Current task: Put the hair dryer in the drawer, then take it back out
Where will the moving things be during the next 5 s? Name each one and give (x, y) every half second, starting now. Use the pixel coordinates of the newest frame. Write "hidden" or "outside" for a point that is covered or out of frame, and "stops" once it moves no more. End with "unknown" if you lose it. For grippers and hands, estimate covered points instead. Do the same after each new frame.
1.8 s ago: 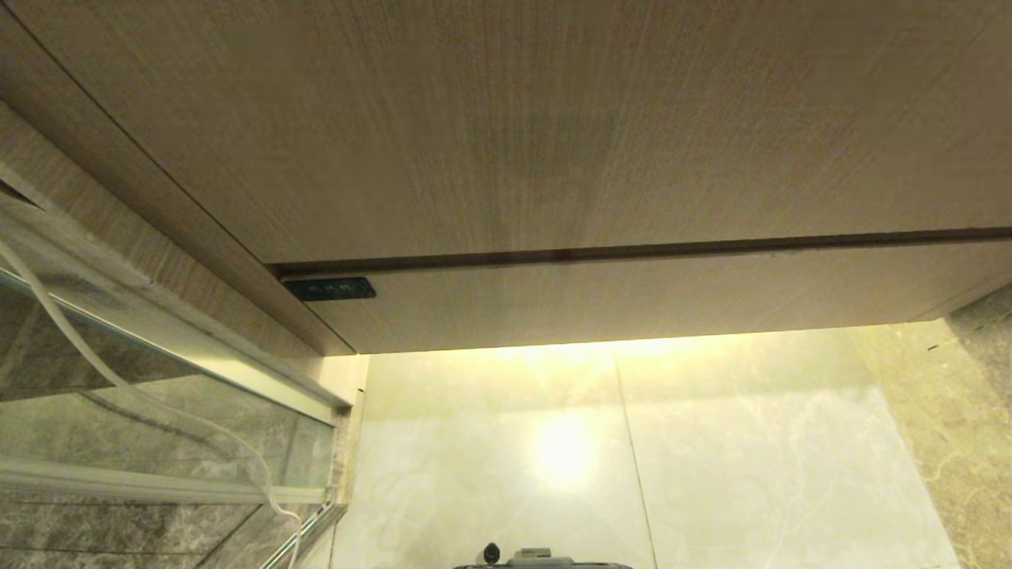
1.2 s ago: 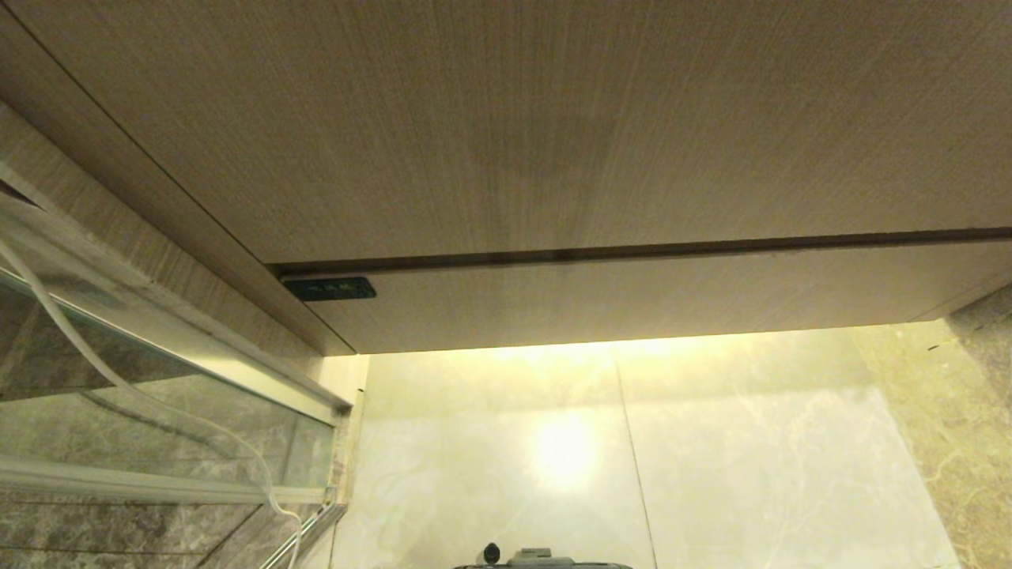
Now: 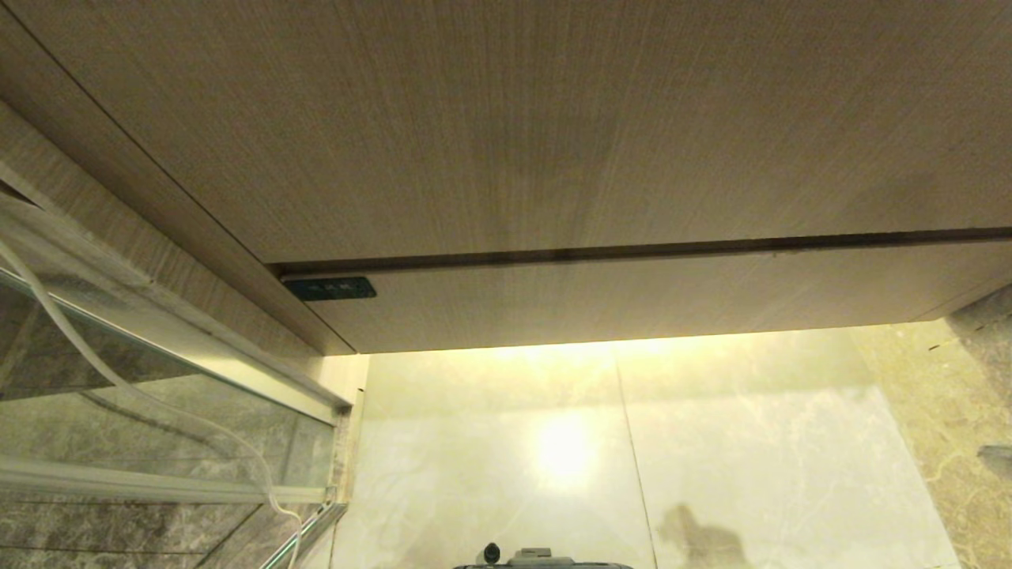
robot's right gripper: outside (878, 414) (839, 389) (824, 367) (804, 328) (791, 304) (783, 288) (773, 281) (767, 282) (776, 307) (796, 332)

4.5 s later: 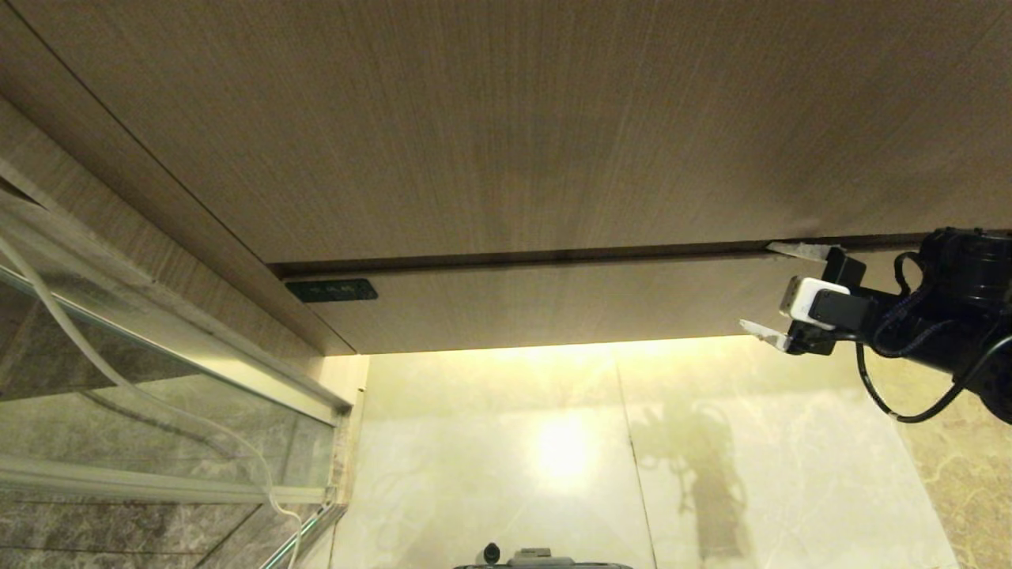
light wood drawer: (629, 297) (631, 310) (633, 321) (635, 333) (644, 382) (645, 393) (647, 398) (651, 419) stops
robot's right gripper: (778, 309) (797, 333) (796, 347) (825, 378) (882, 470) (917, 504) (926, 488) (937, 444) (959, 421) (988, 402) outside

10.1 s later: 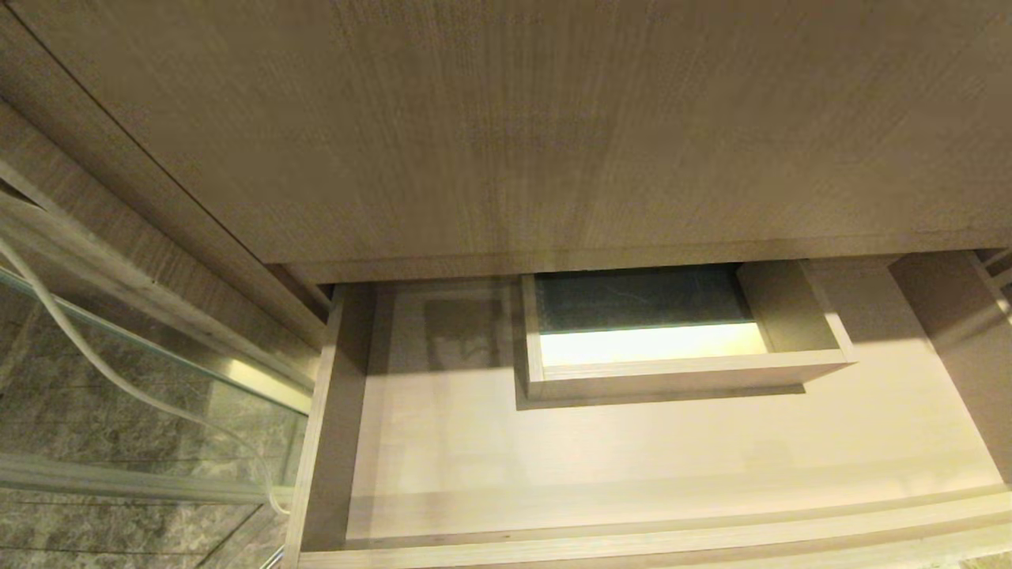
light wood drawer: (652, 422) (652, 422) (652, 422) (653, 423) (655, 426) (648, 427) (638, 429) (634, 431) (627, 430) (603, 426) (537, 422)

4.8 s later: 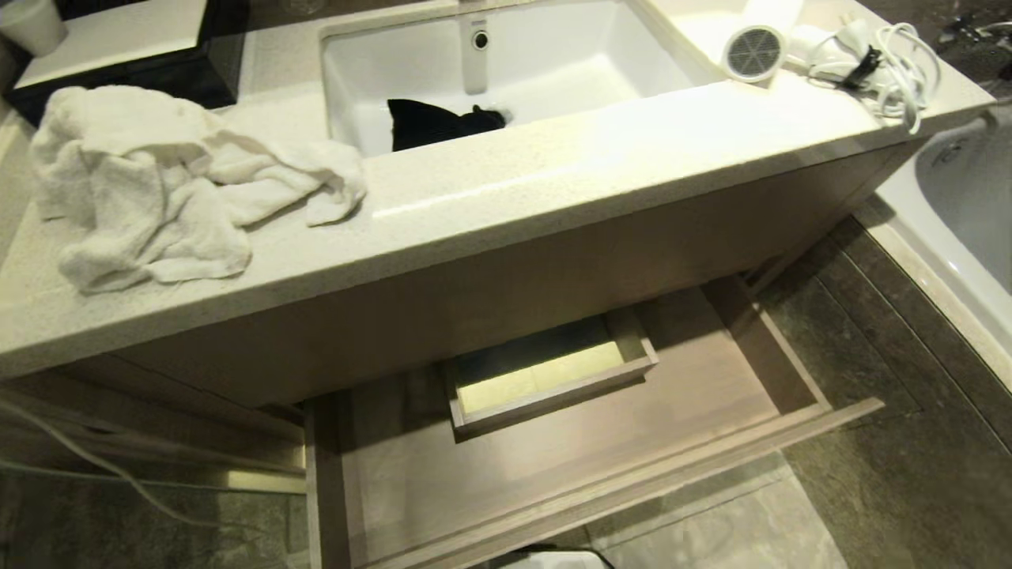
light wood drawer: (553, 424) (514, 419) (511, 419) (509, 424) (509, 428) (511, 444) (513, 460) (517, 483) (525, 521) (530, 543) (530, 545)

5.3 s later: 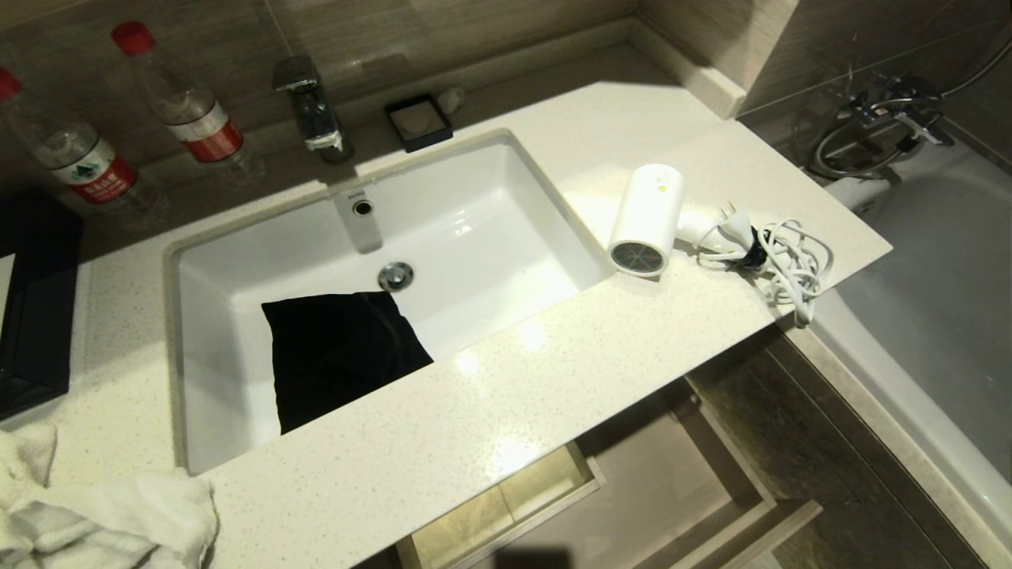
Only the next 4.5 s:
robot's right gripper: outside outside outside (975, 315) (941, 312) (944, 291) (926, 275) (896, 257) (858, 237) (841, 233)

